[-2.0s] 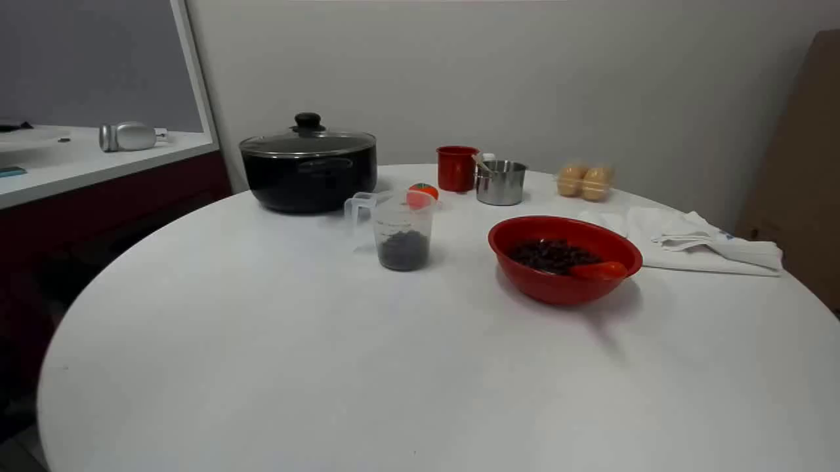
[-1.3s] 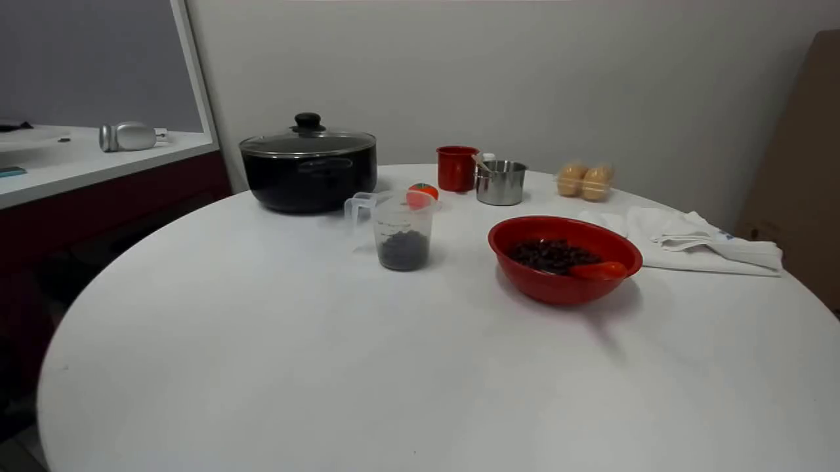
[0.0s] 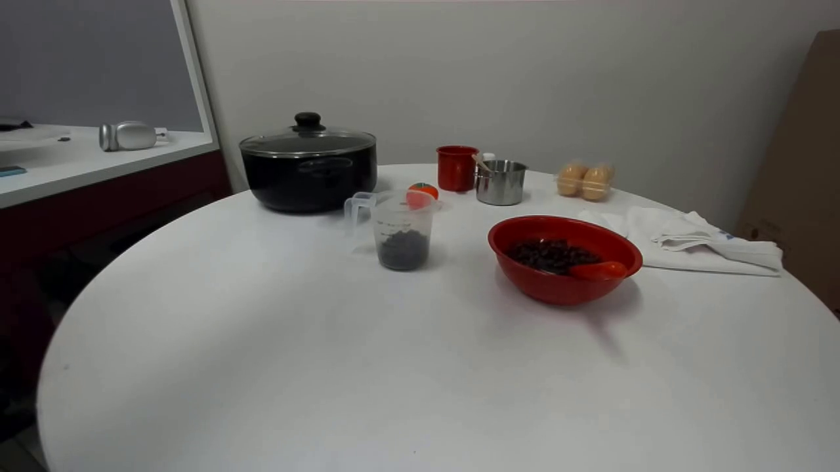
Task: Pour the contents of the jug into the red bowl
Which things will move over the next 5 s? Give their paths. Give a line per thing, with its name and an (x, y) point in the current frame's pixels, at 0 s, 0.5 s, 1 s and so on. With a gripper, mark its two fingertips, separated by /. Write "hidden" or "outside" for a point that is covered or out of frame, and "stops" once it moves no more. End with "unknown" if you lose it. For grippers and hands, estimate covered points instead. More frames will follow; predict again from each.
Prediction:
gripper: outside outside/(188, 18) outside outside outside (351, 0)/(261, 4) (390, 93)/(332, 99) (402, 131)/(367, 138) (371, 160)/(341, 171) (361, 189)/(333, 203) (354, 203)/(326, 221)

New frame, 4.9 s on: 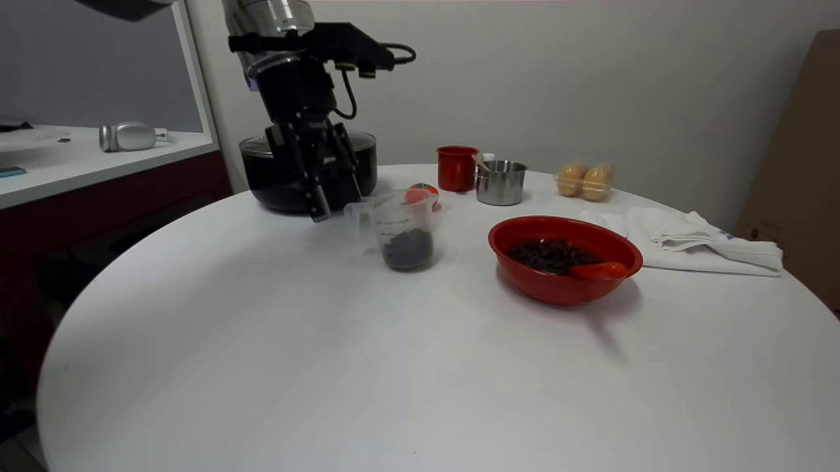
clear plastic measuring jug: (399, 228) (403, 229) (407, 230) (410, 231) (411, 231) (413, 226) (411, 228) (408, 225) (406, 223) (415, 195) (456, 130)
gripper: (355, 202)/(328, 219) (354, 198)/(327, 215) (369, 182)/(343, 199) (387, 182)/(362, 200) (388, 208)/(372, 221) (388, 209)/(382, 214) (389, 192)/(367, 208) (385, 191)/(369, 203) (381, 194)/(373, 200) (378, 166)/(367, 170) (433, 80)/(424, 81)

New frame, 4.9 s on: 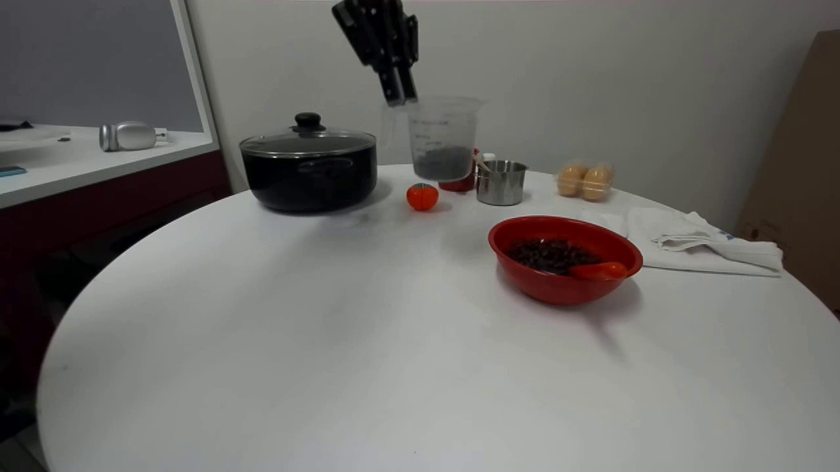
clear plastic measuring jug: (438, 136) (502, 111) (541, 100) (543, 111) (538, 117) (531, 120) (518, 127) (516, 138) (541, 141) (538, 137) (526, 128)
gripper: (411, 101)/(401, 103) (479, 54)/(471, 53) (544, 51)/(532, 47) (549, 69)/(539, 65) (526, 69)/(519, 67) (526, 76)/(519, 74) (524, 77)/(519, 76) (527, 90)/(519, 92) (565, 100)/(556, 103) (558, 97)/(546, 98) (561, 93)/(548, 92)

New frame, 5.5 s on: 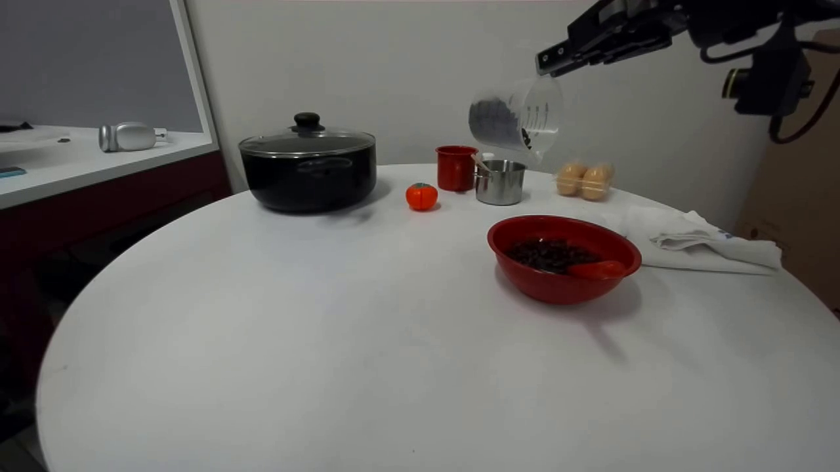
clear plastic measuring jug: (517, 114) (524, 99) (525, 90) (511, 82) (516, 82) (553, 81) (562, 67) (546, 45) (543, 41) (541, 35) (535, 34)
gripper: (547, 75)/(535, 72) (558, 61)/(546, 59) (559, 55)/(546, 52) (544, 50)/(532, 45) (549, 51)/(537, 45) (598, 46)/(585, 39) (605, 30)/(592, 23) (585, 13)/(573, 5) (586, 10)/(573, 1) (582, 3)/outside (576, 11)/outside

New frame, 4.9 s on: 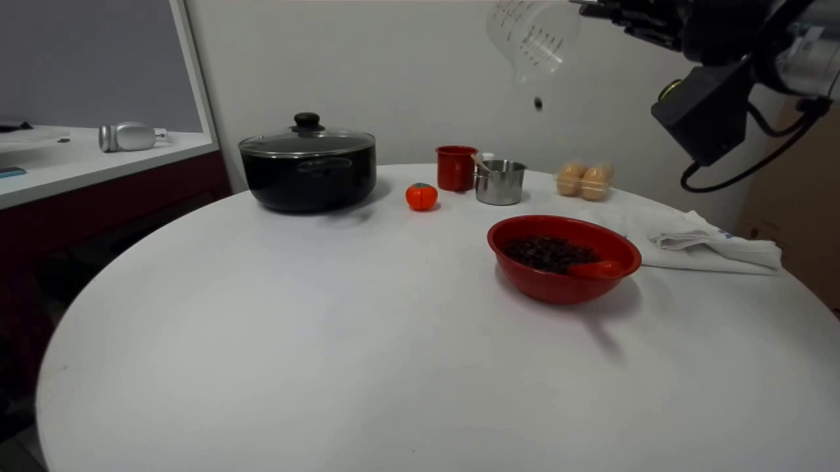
clear plastic measuring jug: (535, 34) (526, 35) (475, 34) (409, 53) (353, 86) (359, 116) (417, 152) (465, 160) (473, 133) (462, 154) (443, 180)
gripper: (576, 11)/outside (573, 12)/outside (514, 1)/outside (428, 18)/(417, 6) (368, 57)/(355, 45) (365, 80)/(351, 68) (409, 125)/(398, 117) (444, 138)/(437, 135) (451, 88)/(443, 91) (453, 112)/(443, 116) (417, 148)/(407, 152)

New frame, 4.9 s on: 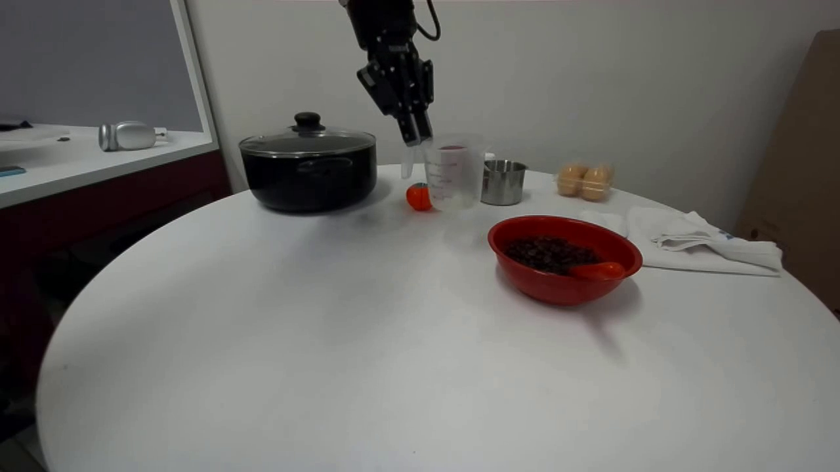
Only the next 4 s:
clear plastic measuring jug: (450, 172) (428, 200) (422, 212) (420, 221) (419, 229) stops
gripper: (426, 139)/(416, 144) (403, 168)/(394, 172) (396, 182)/(388, 186) (396, 192)/(383, 198) (395, 141)/(367, 151) (430, 42)/(383, 42) outside outside outside

